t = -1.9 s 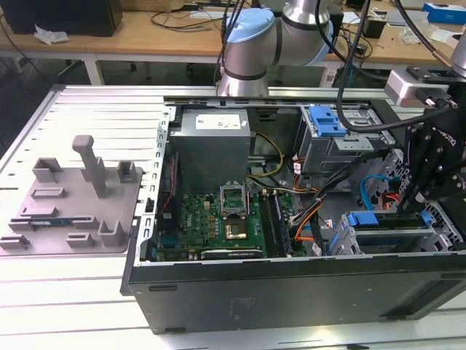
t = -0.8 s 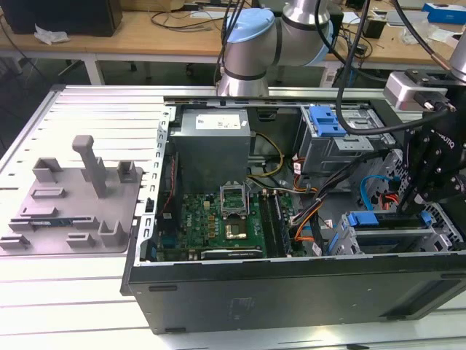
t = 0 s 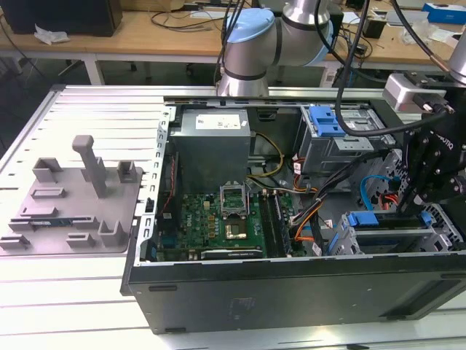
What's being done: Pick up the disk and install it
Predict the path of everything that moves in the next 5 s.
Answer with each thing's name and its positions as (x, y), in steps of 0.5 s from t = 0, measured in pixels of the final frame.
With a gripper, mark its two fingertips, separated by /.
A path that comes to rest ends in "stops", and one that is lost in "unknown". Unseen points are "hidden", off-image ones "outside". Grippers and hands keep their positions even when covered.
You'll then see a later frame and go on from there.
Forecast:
gripper: (409, 206)/(411, 210) (408, 207)/(410, 211) (408, 208)/(410, 211) (407, 208)/(409, 212) (407, 209)/(409, 213) (406, 209)/(409, 213) (406, 209)/(408, 213) (406, 206)/(410, 214) (413, 196)/(418, 204) (420, 187)/(425, 195) (420, 187)/(426, 195)

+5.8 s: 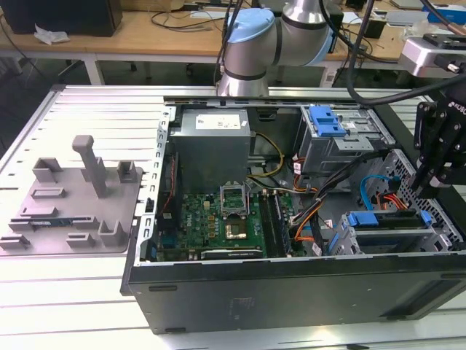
gripper: (420, 187)/(426, 195) (415, 180)/(421, 187) (409, 175)/(414, 182) (400, 173)/(408, 183) (396, 174)/(404, 183) (395, 176)/(403, 186) (396, 177)/(404, 187) (393, 178)/(401, 188) (392, 178)/(400, 188) (394, 182)/(398, 186) (395, 183)/(397, 186)

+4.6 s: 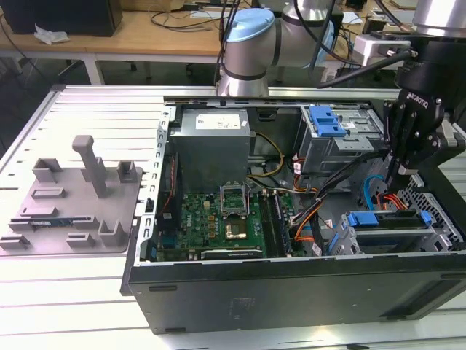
gripper: (395, 183)/(397, 185) (395, 183)/(397, 186) (398, 187)/(400, 190) (402, 193)/(404, 196) (402, 196)/(404, 199) (401, 197)/(403, 200) (400, 198)/(402, 201) stops

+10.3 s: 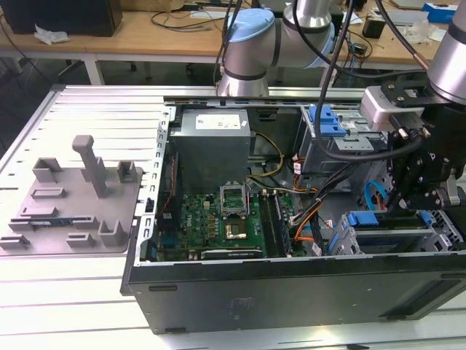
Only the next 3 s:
gripper: (395, 206)/(397, 210) (394, 207)/(396, 211) (394, 208)/(396, 211) (393, 209)/(395, 212) (393, 204)/(398, 214) (399, 193)/(406, 205) (410, 177)/(417, 189)

